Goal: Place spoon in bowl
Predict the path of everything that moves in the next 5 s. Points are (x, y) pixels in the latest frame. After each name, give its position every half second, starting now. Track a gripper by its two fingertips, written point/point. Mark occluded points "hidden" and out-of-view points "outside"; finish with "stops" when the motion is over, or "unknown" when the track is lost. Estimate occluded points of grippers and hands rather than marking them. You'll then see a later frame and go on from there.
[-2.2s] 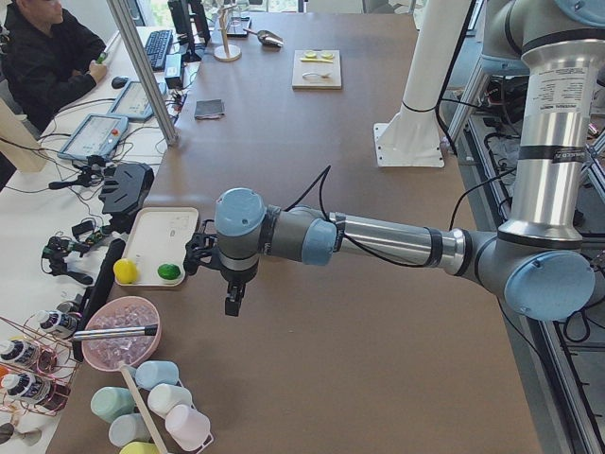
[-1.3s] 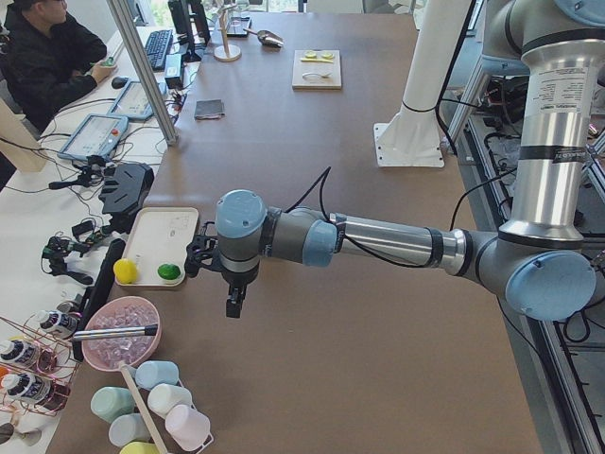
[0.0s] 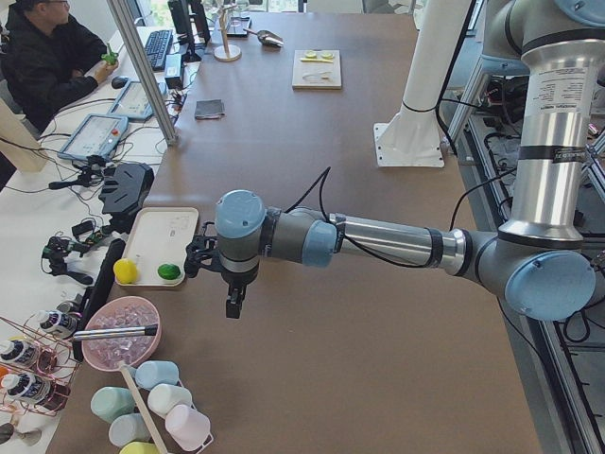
light green bowl: hidden hidden hidden hidden hidden hidden (261, 230) (261, 230) (261, 226) (260, 205) (260, 183)
robot's left gripper: (236, 313)/(243, 278) (235, 312)/(243, 278) (235, 312)/(243, 278) (235, 312)/(243, 278) (226, 302)/(236, 268) (213, 260)/(228, 232) (226, 239)/(235, 215) (240, 248)/(247, 225) (249, 254)/(255, 232) (258, 248)/(261, 241) (261, 220)/(261, 219)

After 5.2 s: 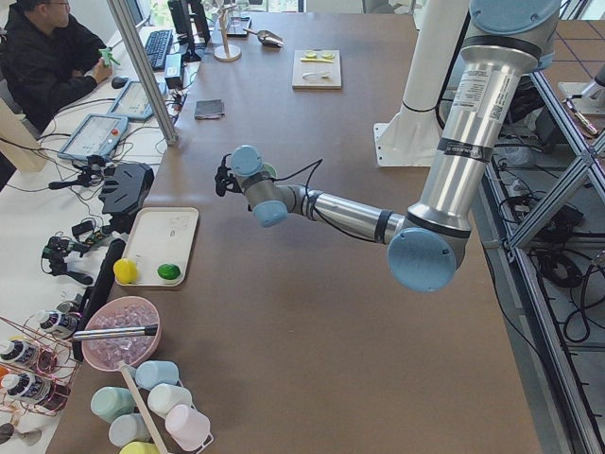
light green bowl: (260, 176) (251, 144) (262, 138) (276, 135) (285, 134) stops
robot's left gripper: (256, 202)/(256, 201) (252, 152)/(252, 151) (275, 138)/(275, 137) (284, 143)/(284, 142) (285, 153)/(285, 146) (277, 146)/(277, 127) (254, 147)/(254, 126) (249, 150)/(249, 129) stops
robot's right gripper: outside (287, 6)/outside (284, 12)/(282, 3) (285, 13)/(284, 6) (286, 11)/(284, 5) (284, 19)/(284, 13) (290, 46)/(290, 40) (305, 66)/(303, 57) (309, 74)/(307, 64) (309, 78)/(307, 69) (309, 77)/(308, 74)

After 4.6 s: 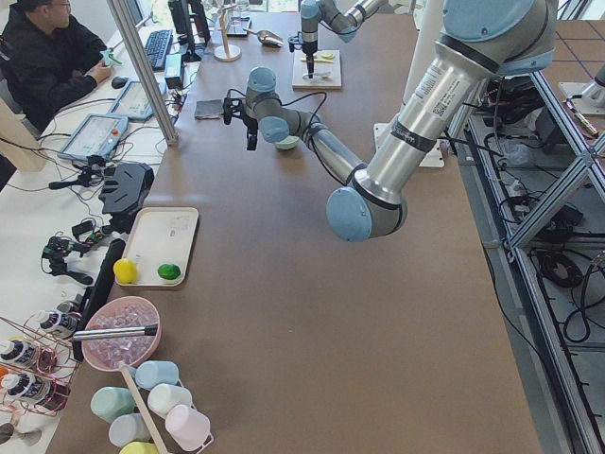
white spoon: (317, 75) (317, 75) (316, 75) (305, 70) (286, 82) (275, 99) (275, 115) (274, 131) stops
robot's left gripper: (249, 150)/(249, 129) (249, 149)/(249, 129) (249, 149)/(249, 128) (247, 151)/(248, 130) (222, 185)/(230, 165) (207, 219)/(216, 195) (206, 232)/(214, 206) (205, 233)/(212, 207) (204, 232)/(212, 206) (203, 240)/(211, 214) (206, 264)/(213, 237)
robot's right gripper: (309, 79)/(307, 70) (309, 77)/(308, 74) (308, 77)/(308, 75) (300, 70)/(300, 69) (274, 78)/(274, 76) (257, 106)/(257, 105) (260, 128)/(260, 126) (263, 130)/(263, 128) (267, 123)/(266, 115) (259, 92)/(259, 84) (255, 59)/(255, 49)

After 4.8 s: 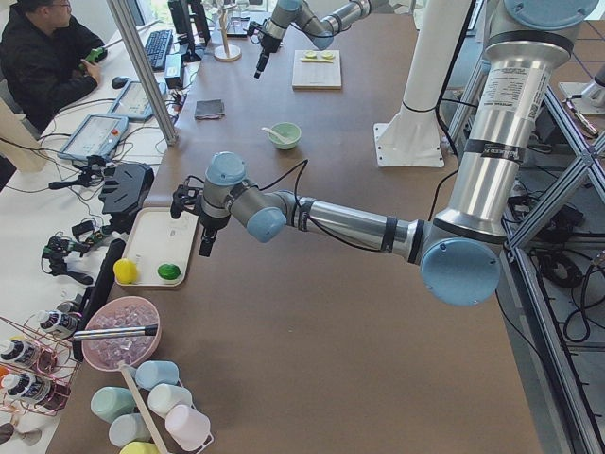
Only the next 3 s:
robot's left gripper: (204, 253)/(211, 226) (202, 282)/(211, 253) (212, 313)/(218, 278) (228, 322)/(232, 286) (233, 318)/(238, 284) stops
robot's right gripper: (254, 78)/(256, 70) (263, 36)/(261, 26) (289, 14)/(286, 6) (301, 12)/(299, 5) stops

